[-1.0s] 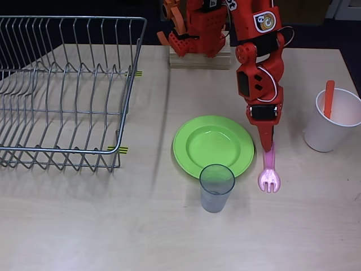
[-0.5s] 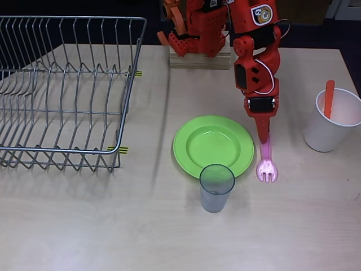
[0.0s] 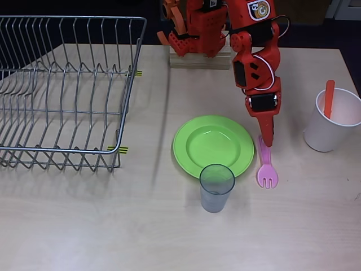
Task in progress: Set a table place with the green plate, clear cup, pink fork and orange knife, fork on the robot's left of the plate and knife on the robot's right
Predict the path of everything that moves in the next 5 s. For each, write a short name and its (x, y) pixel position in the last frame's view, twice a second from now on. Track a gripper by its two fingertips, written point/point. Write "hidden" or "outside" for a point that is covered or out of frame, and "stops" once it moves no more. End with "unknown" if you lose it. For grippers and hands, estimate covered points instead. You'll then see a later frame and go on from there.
orange plastic knife: (327, 113) (327, 113) (327, 113) (327, 113) (329, 114) (331, 115) (331, 115) (331, 115) (339, 111) (338, 94) (311, 71)
red robot gripper: (263, 131)/(269, 147) (286, 104)/(291, 109) (309, 81)/(331, 94) (323, 80)/(344, 95) (323, 86)/(339, 99) (320, 91)/(337, 103) (324, 88)/(341, 102) (331, 87)/(344, 98) (343, 82)/(353, 90) (344, 63)/(352, 68) (315, 36)/(324, 39)

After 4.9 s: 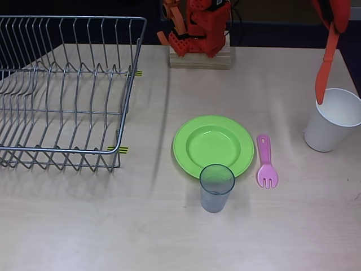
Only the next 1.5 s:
orange plastic knife: (327, 65) (247, 93) (182, 116) (175, 120)
red robot gripper: (331, 30)/(340, 33) (252, 62)/(261, 64) (185, 89)/(195, 91) (170, 96)/(181, 97)

